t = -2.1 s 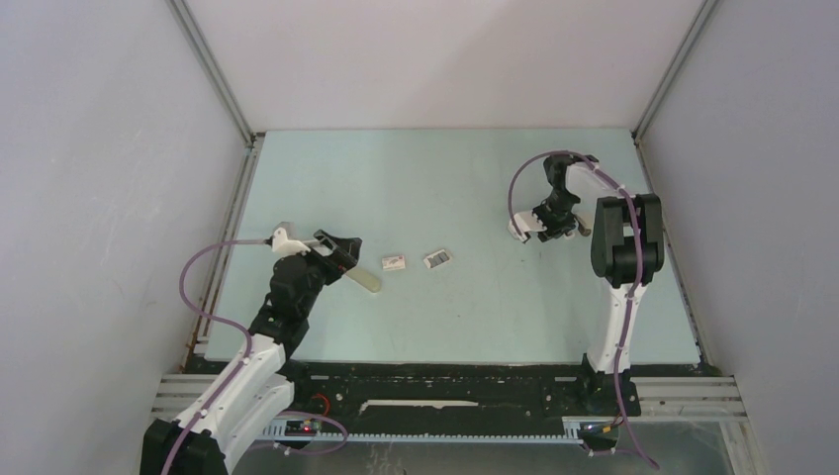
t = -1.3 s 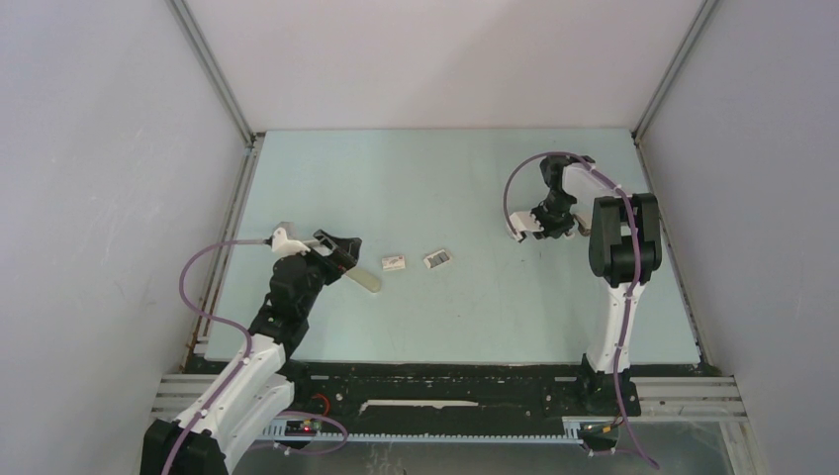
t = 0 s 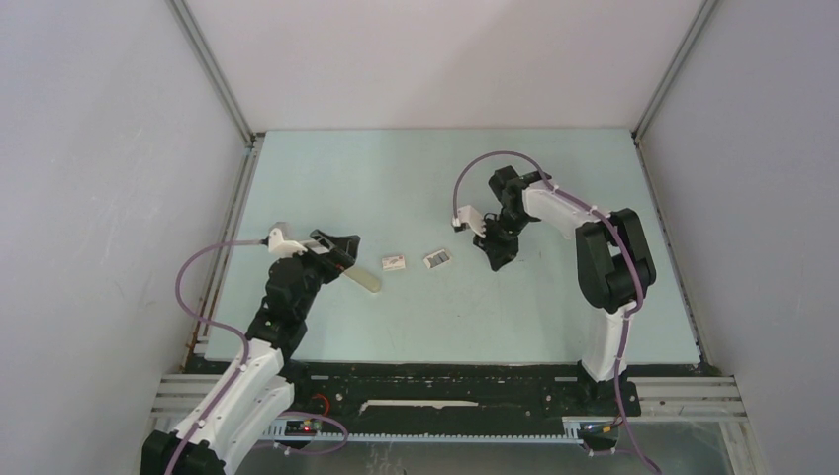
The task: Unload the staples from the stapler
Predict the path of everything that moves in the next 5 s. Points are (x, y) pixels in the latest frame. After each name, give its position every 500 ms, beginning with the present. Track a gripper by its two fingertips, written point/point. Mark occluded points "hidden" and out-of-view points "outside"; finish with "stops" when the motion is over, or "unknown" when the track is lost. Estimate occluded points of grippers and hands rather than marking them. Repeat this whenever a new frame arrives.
robot's right gripper: (493, 268)/(493, 266) (469, 265)/(470, 264) (444, 269)/(445, 268) (435, 269)/(436, 268) (430, 263)/(432, 262) (428, 259)/(430, 258) (435, 254)/(437, 253) stops

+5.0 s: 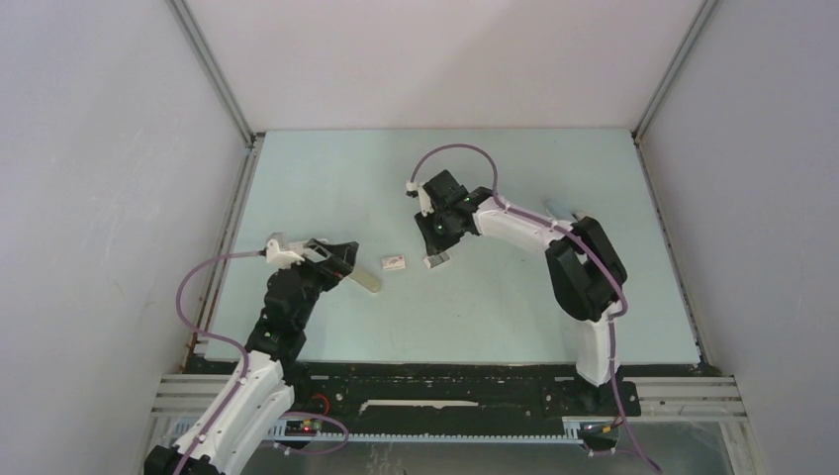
robot's left gripper: (333, 258)/(354, 243) (340, 259)/(361, 245) (358, 256)/(379, 242) (374, 247)/(396, 235) (385, 239)/(410, 228) (396, 240)/(414, 233) (398, 249)/(415, 243) (380, 237)/(405, 232) (356, 224)/(383, 217) (348, 225)/(372, 215) (378, 247)/(392, 239)
robot's right gripper: (430, 253)/(435, 250) (459, 235)/(462, 231) (477, 230)/(479, 227) (474, 233)/(476, 232) (469, 237)/(470, 236) (456, 243)/(457, 243) (449, 254)/(450, 254) (463, 247)/(464, 247) (481, 201)/(482, 199) (465, 225)/(473, 211) (459, 249)/(466, 236)

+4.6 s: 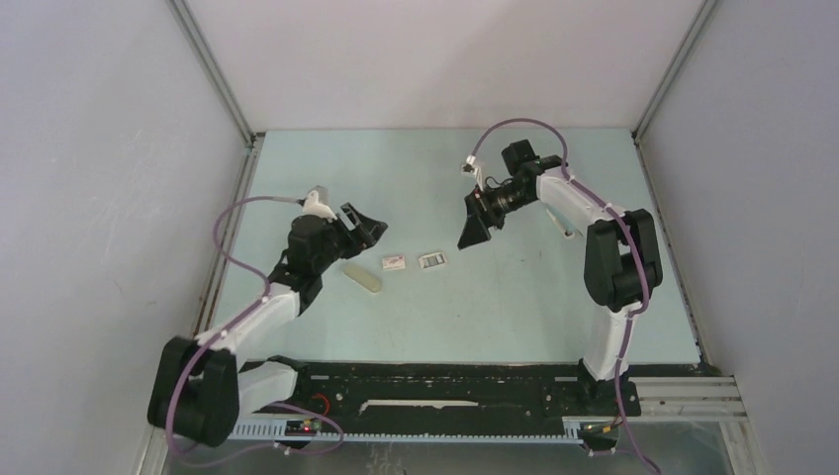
robot's left gripper: (365, 234)/(384, 224) (378, 252)/(392, 243) (381, 257)/(392, 250) (381, 265)/(390, 259) (384, 266)/(390, 262) (389, 259)/(395, 255) (392, 257)/(395, 254) (395, 253)/(395, 253) (385, 261)/(393, 254) (386, 260)/(392, 255) (392, 255)/(396, 253)

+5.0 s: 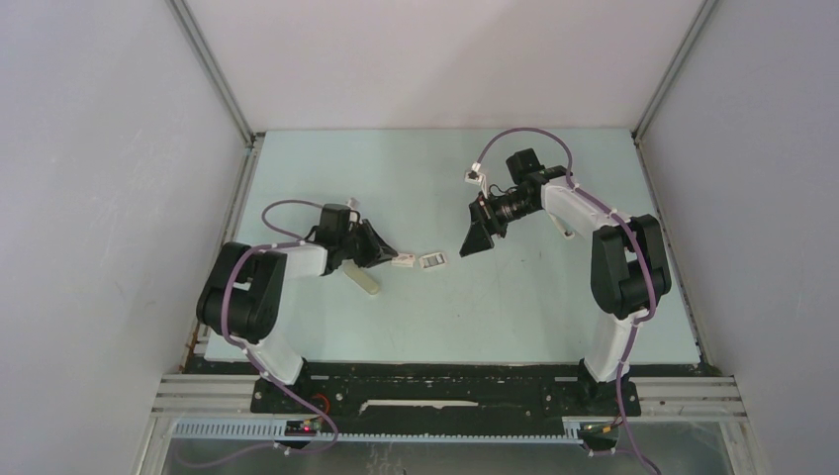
white staple box sleeve: (404, 260) (408, 260) (410, 260) (412, 260) (414, 260) (415, 260) (414, 260) (411, 260) (427, 260) (460, 268) (474, 268)
robot's left gripper: (393, 255)/(396, 253) (396, 254)/(397, 254) (397, 258)/(399, 256) (399, 258)/(401, 256) (402, 256)/(404, 254) (404, 260)/(406, 258) (407, 255)/(407, 255) (403, 253)/(403, 253) (413, 251)/(413, 251) (462, 260)/(462, 260) (473, 256)/(473, 256)
robot's right gripper: (461, 252)/(469, 241) (461, 252)/(469, 241) (461, 252)/(469, 241) (462, 253)/(469, 241) (462, 253)/(469, 241) (462, 253)/(469, 241) (462, 253)/(469, 241) (462, 254)/(469, 242) (473, 253)/(479, 239) (500, 250)/(508, 238) (509, 246)/(518, 235)

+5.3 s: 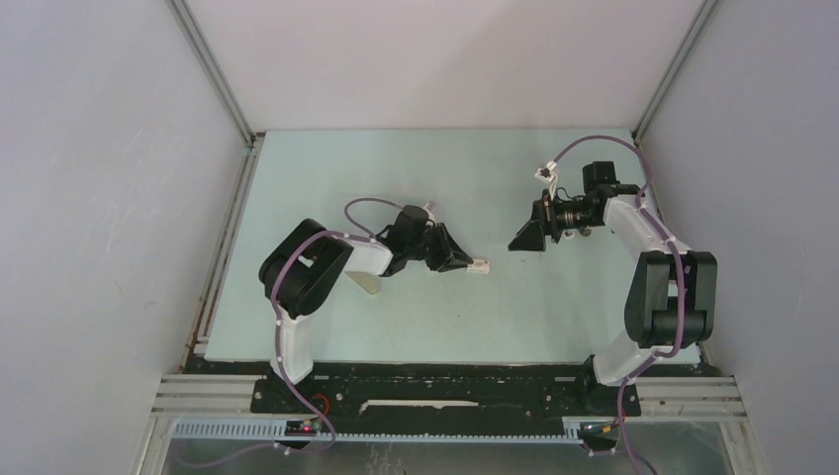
robot's left gripper: (469, 264)/(472, 261) (453, 258)/(463, 254) (406, 248)/(434, 258) (410, 251)/(436, 268) (383, 211)/(418, 229) (386, 239)/(417, 259) (406, 255)/(431, 280) (421, 250)/(444, 273) (430, 251)/(448, 270) (433, 254)/(444, 266) (435, 261)/(443, 271)
robot's right gripper: (509, 246)/(517, 235) (499, 255)/(505, 241) (493, 265)/(497, 247) (493, 265)/(497, 247) (492, 264)/(496, 246) (469, 253)/(478, 241) (462, 248)/(467, 245) (457, 246)/(457, 246) (452, 253)/(452, 253) (449, 257)/(449, 257) (449, 271)/(449, 271)

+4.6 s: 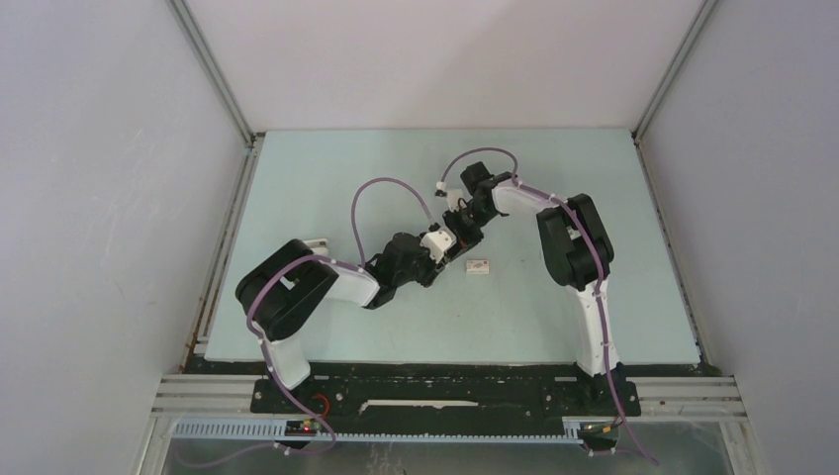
robot's left gripper: (434, 255)/(444, 266) (435, 263)/(443, 273) (429, 265)/(440, 280) (407, 222)/(428, 240) (373, 220)/(403, 236) (379, 237)/(407, 255) (402, 256)/(424, 281) (419, 264)/(438, 287) (424, 267)/(438, 286) (429, 271)/(436, 280) (434, 276)/(440, 285)
robot's right gripper: (449, 260)/(449, 260) (449, 272)/(449, 272) (455, 262)/(456, 262) (483, 231)/(485, 228) (482, 251)/(476, 230) (489, 270)/(481, 247) (484, 271)/(476, 248) (489, 274)/(483, 251) stops

